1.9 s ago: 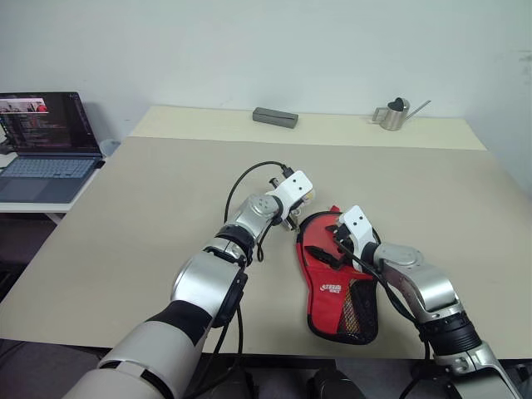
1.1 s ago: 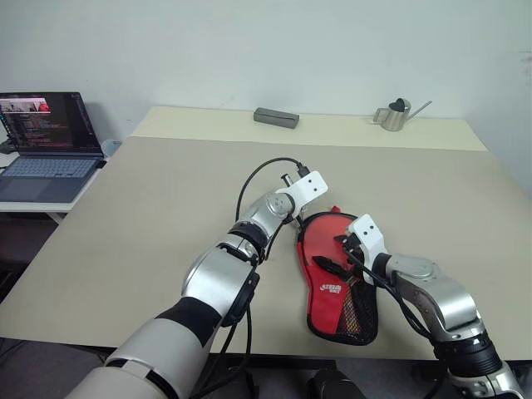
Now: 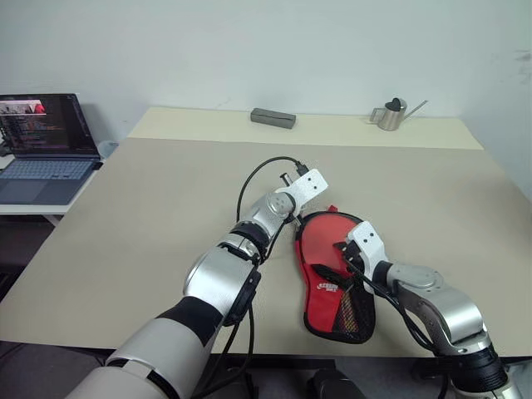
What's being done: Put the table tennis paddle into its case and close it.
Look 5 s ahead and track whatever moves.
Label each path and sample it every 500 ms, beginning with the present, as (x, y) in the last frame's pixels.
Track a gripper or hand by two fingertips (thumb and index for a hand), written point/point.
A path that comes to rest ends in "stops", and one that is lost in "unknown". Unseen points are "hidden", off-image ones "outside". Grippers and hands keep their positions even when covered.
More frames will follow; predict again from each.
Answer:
red and black paddle case: (337, 273) (334, 272) (331, 268) (327, 264) (327, 265) (327, 265) (327, 266) (327, 266) (327, 266) (326, 265) (319, 265)
red table tennis paddle: (337, 262) (334, 260) (331, 257) (327, 254) (327, 254) (327, 255) (327, 255) (327, 255) (327, 255) (326, 254) (319, 254)
white plush zipper charm: hidden (293, 186) (288, 183) (283, 180) (289, 183) (297, 187) (305, 191) hidden hidden (295, 181) (279, 214)
left gripper: (313, 193)/(308, 186) (293, 192)/(288, 185) (288, 189)/(282, 182) (283, 186)/(277, 180) (289, 189)/(283, 182) (297, 193)/(291, 185) (304, 196)/(298, 189) (310, 191)/(304, 184) (315, 189)/(309, 182) (302, 187)/(291, 176) (269, 248)/(259, 233)
right gripper: (311, 264)/(332, 244) (308, 258)/(328, 238) (307, 246)/(327, 229) (305, 234)/(326, 219) (304, 242)/(324, 226) (304, 246)/(324, 229) (303, 251)/(324, 232) (303, 253)/(324, 235) (303, 258)/(325, 239) (302, 259)/(323, 240) (295, 257)/(314, 238)

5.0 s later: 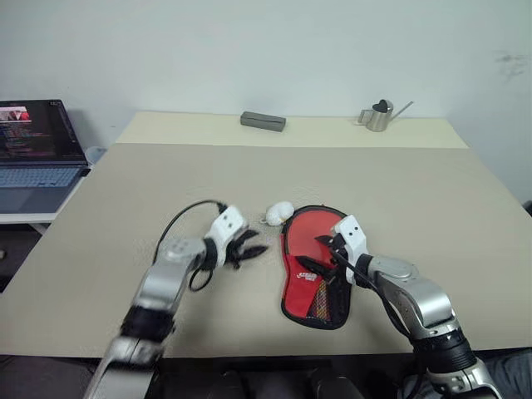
white plush zipper charm: (279, 214) (282, 214) (282, 214) (282, 213) (284, 213) (284, 207) (285, 202) hidden hidden hidden hidden
left gripper: (269, 248)/(259, 233) (261, 223)/(239, 201) (274, 224)/(255, 201) (287, 225)/(271, 202) (293, 220)/(283, 204) (292, 213)/(283, 201) (290, 206)/(284, 198) (302, 195)/(296, 188) (313, 191)/(307, 184) (321, 192)/(315, 186) (329, 193)/(323, 186)
right gripper: (295, 257)/(314, 238) (293, 253)/(313, 234) (292, 251)/(313, 233) (292, 250)/(312, 232) (292, 250)/(313, 232) (293, 252)/(314, 234) (293, 254)/(315, 236) (292, 258)/(314, 240) (292, 262)/(315, 243) (292, 266)/(316, 248) (292, 270)/(317, 253)

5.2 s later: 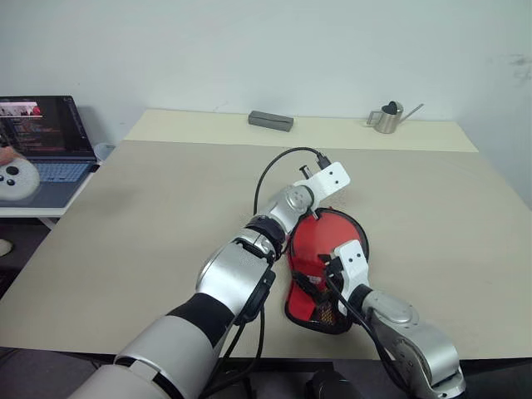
red and black paddle case: (327, 269) (329, 268) (329, 268) (325, 267) (324, 268) (327, 268) (325, 267) (324, 266) (324, 267) (327, 277) (333, 290)
red table tennis paddle: (327, 259) (329, 258) (329, 258) (325, 257) (324, 257) (327, 257) (325, 256) (324, 255) (324, 256) (327, 265) (331, 277)
white plush zipper charm: hidden hidden hidden hidden (286, 198) (266, 197) (266, 196) (265, 196) (265, 195) (269, 199) (275, 204)
white VR controller: (12, 179) (36, 156) (39, 140) hidden hidden hidden hidden hidden hidden hidden hidden
left gripper: (332, 193)/(326, 186) (337, 190)/(332, 183) (334, 187)/(329, 180) (330, 190)/(323, 183) (293, 185)/(279, 170) (272, 192)/(259, 171) (269, 224)/(262, 198) (266, 255)/(265, 225) (263, 275)/(266, 242) (260, 293)/(265, 256) (259, 308)/(266, 269)
right gripper: (292, 272)/(318, 255) (297, 278)/(325, 264) (299, 281)/(327, 266) (294, 278)/(322, 263) (293, 269)/(316, 252) (304, 269)/(322, 253) (316, 276)/(329, 264) (328, 282)/(336, 275) (337, 286)/(342, 280) (346, 299)/(350, 294) (356, 315)/(359, 310)
human hand: (12, 150)/(23, 158) (42, 127)/(48, 135) (36, 121)/(41, 130) (3, 170)/(26, 175) outside outside outside outside outside outside outside

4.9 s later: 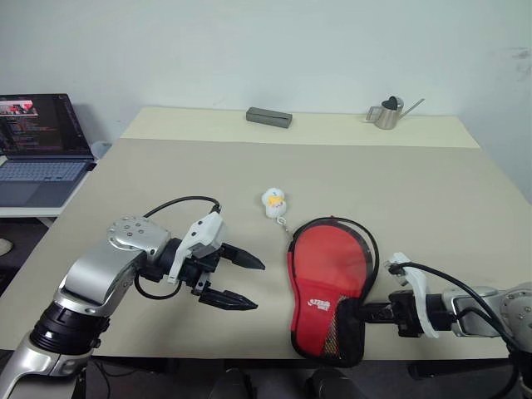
left gripper: (258, 307)/(266, 268) (259, 311)/(267, 273) (260, 313)/(268, 274) (262, 305)/(268, 268) (262, 268)/(258, 237) (244, 238)/(232, 215) (260, 209)/(244, 194) (272, 204)/(251, 190) (286, 208)/(266, 194) (289, 214)/(274, 201) (285, 216)/(275, 207)
right gripper: (353, 314)/(357, 309) (362, 313)/(365, 308) (365, 302)/(369, 297) (368, 283)/(374, 275) (338, 252)/(352, 226) (303, 259)/(318, 233) (304, 262)/(320, 237) (301, 261)/(318, 237) stops

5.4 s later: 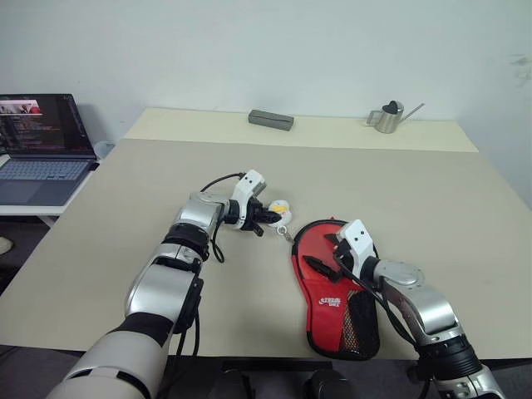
white plush zipper charm: (279, 214) (297, 205) (302, 203) (305, 202) (308, 202) (312, 201) hidden hidden hidden hidden hidden
white VR controller: hidden hidden hidden hidden hidden hidden (7, 108) (12, 102) (20, 111) (32, 139) (21, 183)
left gripper: (282, 218)/(275, 211) (299, 209)/(292, 201) (304, 206)/(297, 198) (307, 205)/(300, 198) (310, 204)/(303, 197) (313, 203)/(307, 195) (315, 190)/(310, 183) (316, 179)/(310, 172) (320, 174)/(314, 167) (336, 179)/(330, 172) (345, 196)/(340, 188)
right gripper: (302, 255)/(322, 235) (300, 257)/(322, 237) (295, 264)/(318, 242) (293, 271)/(316, 250) (292, 278)/(316, 257) (290, 285)/(316, 265) (289, 291)/(317, 270) (288, 298)/(317, 276) (287, 301)/(316, 280) stops
human hand: outside outside outside outside outside outside outside (6, 71)/(8, 84) (18, 80)/(20, 92) (35, 110)/(45, 117) (22, 158)/(59, 165)

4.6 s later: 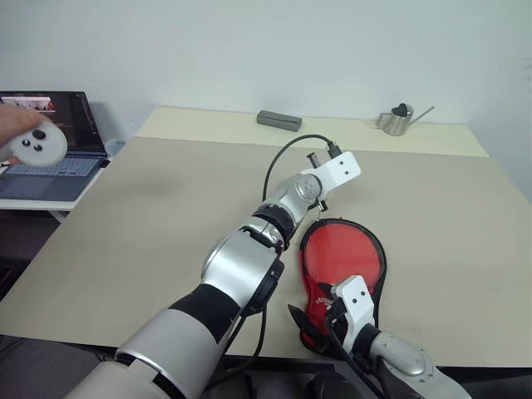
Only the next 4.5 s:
white VR controller: (34, 145) (18, 192) (2, 208) hidden hidden hidden hidden hidden hidden hidden
left gripper: (340, 180)/(334, 174) (346, 200)/(341, 192) (337, 203)/(329, 183) (300, 177)/(291, 155) (288, 205)/(280, 182) (317, 249)/(315, 218) (342, 269)/(338, 241) (356, 270)/(350, 242) stops
right gripper: (288, 304)/(318, 283) (286, 305)/(316, 283) (287, 306)/(314, 283) (289, 307)/(310, 283) (339, 272)/(356, 251) (399, 277)/(419, 252) (399, 246)/(422, 224) (348, 180)/(372, 168) (333, 192)/(357, 185) (329, 199)/(352, 194)
human hand: (39, 116)/(50, 122) (18, 169)/(61, 176) (2, 190)/(32, 200) outside outside outside outside outside outside outside

